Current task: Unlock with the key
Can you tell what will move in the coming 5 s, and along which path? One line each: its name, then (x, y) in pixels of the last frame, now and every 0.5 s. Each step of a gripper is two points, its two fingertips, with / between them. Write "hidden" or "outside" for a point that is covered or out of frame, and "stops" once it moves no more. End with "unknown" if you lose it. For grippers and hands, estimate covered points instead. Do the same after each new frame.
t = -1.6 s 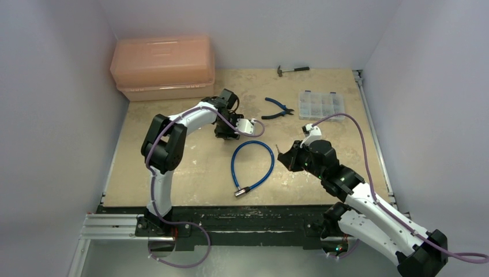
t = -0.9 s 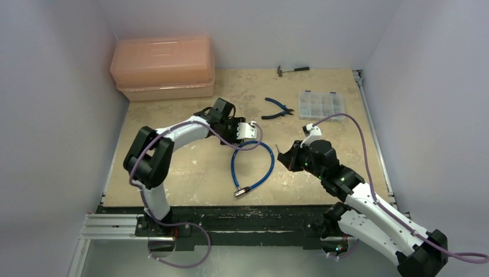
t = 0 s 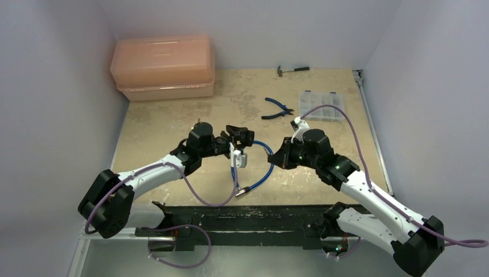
black padlock: (243, 136) (244, 139) (245, 142) (245, 145) stops
black-headed key: (268, 155) (267, 154) (266, 154) (263, 155) (260, 155) stops
robot's left gripper: (247, 131)/(246, 143) (246, 129)/(248, 141) (248, 138)/(248, 149) (249, 139)/(248, 150) (249, 142)/(248, 153) stops
robot's right gripper: (270, 159)/(270, 159) (268, 155)/(268, 155) (270, 160)/(270, 160) (266, 159)/(266, 159) (263, 160)/(263, 160) (261, 159)/(261, 159) (262, 162)/(262, 162) (261, 160)/(261, 160) stops

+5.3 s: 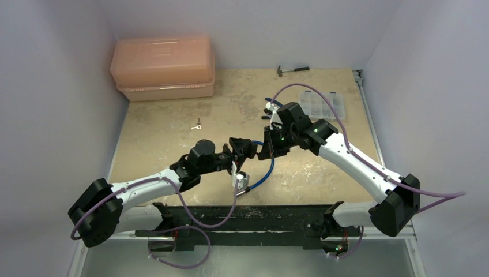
robot's right gripper: (261, 157)/(261, 157) (258, 157)/(258, 157) (259, 155)/(259, 155) (257, 156)/(257, 156) (256, 154)/(256, 154) (256, 154)/(256, 154) (257, 155)/(257, 155) (255, 156)/(255, 156) (253, 158)/(253, 158) (251, 159)/(253, 159) (248, 155)/(259, 155)

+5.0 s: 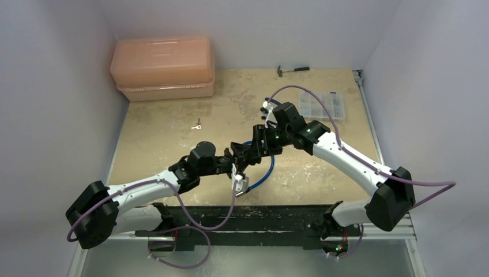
black padlock: (247, 155) (246, 154) (251, 152) (265, 144) (274, 126) (278, 114) (273, 111) (269, 112) (267, 113) (265, 113) (258, 107)
black-headed key: (258, 159) (258, 159) (258, 159) hidden hidden hidden (281, 133) (279, 134) (276, 134) (274, 133) (265, 124)
robot's left gripper: (252, 150)/(251, 161) (252, 150)/(250, 162) (251, 151)/(250, 162) (254, 121)/(263, 147) (252, 99)/(267, 116) (263, 110)/(266, 119) (272, 114)/(272, 120) (272, 111)/(273, 118) (274, 111)/(274, 115) (272, 111)/(273, 115) (256, 98)/(259, 100)
robot's right gripper: (248, 155)/(258, 155) (248, 155)/(256, 155) (250, 156)/(254, 156) (266, 145)/(272, 146) (280, 127)/(285, 127) (283, 123)/(285, 121) (278, 122)/(279, 119) (275, 122)/(275, 120) (273, 123)/(273, 120) (271, 126)/(274, 121) (278, 132)/(286, 124)

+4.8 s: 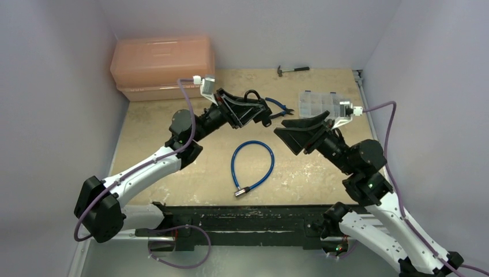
black padlock: (258, 106) (256, 109) (256, 112) stops
black-headed key: (267, 123) (261, 126) (258, 130) stops
robot's left gripper: (261, 102)/(263, 104) (261, 104)/(264, 107) (260, 112)/(261, 115) stops
robot's right gripper: (276, 128)/(282, 121) (265, 136)/(273, 126) (259, 144)/(267, 134) (254, 137)/(259, 131) (254, 134)/(256, 131) (252, 133)/(255, 130) (253, 132)/(253, 132) stops

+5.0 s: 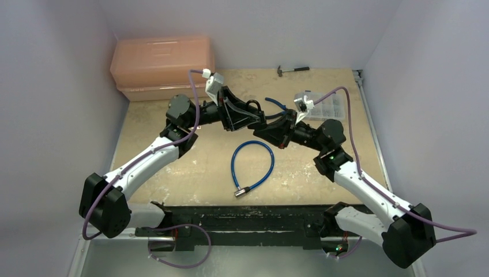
black-headed key: (258, 133) (258, 136) (259, 140) (260, 142) (261, 144) (262, 133) (259, 126) (259, 126) (259, 129) (259, 129) (261, 134)
robot's left gripper: (258, 111)/(259, 116) (258, 114)/(259, 120) (258, 117)/(258, 123) (260, 122)/(258, 129) (260, 124)/(258, 130) (257, 113)/(258, 118) (255, 108)/(256, 112) stops
robot's right gripper: (256, 131)/(256, 131) (256, 135)/(256, 134) (256, 137)/(256, 137) (258, 144)/(257, 143) (258, 146)/(258, 145) (261, 140)/(261, 128) (258, 136)/(264, 122) (256, 128)/(263, 114) (255, 124)/(260, 114) (253, 121)/(254, 117) (254, 124)/(256, 119)

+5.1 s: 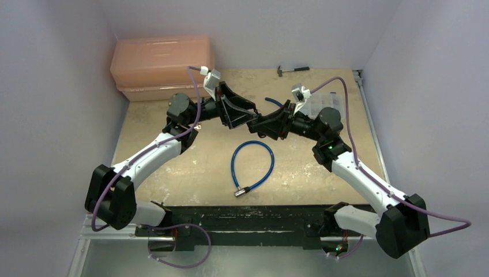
black padlock: (255, 119) (255, 121) (257, 122) (257, 124) (245, 122) hidden hidden hidden hidden (236, 128) (236, 128)
black-headed key: (262, 135) (263, 137) (263, 138) (262, 138) hidden hidden hidden hidden hidden (241, 138) (241, 138)
robot's left gripper: (255, 105)/(257, 114) (254, 103)/(256, 108) (257, 105)/(258, 106) (255, 108)/(257, 108) (251, 117)/(253, 116) (233, 112)/(242, 109) (202, 98)/(213, 92) stops
robot's right gripper: (255, 126)/(256, 122) (255, 128)/(257, 124) (254, 129)/(258, 125) (254, 129)/(260, 125) (253, 134)/(259, 131) (249, 132)/(255, 129) (241, 133)/(246, 130) (239, 132)/(243, 128) (234, 129)/(242, 121) (227, 124)/(238, 117) (230, 124)/(240, 121)

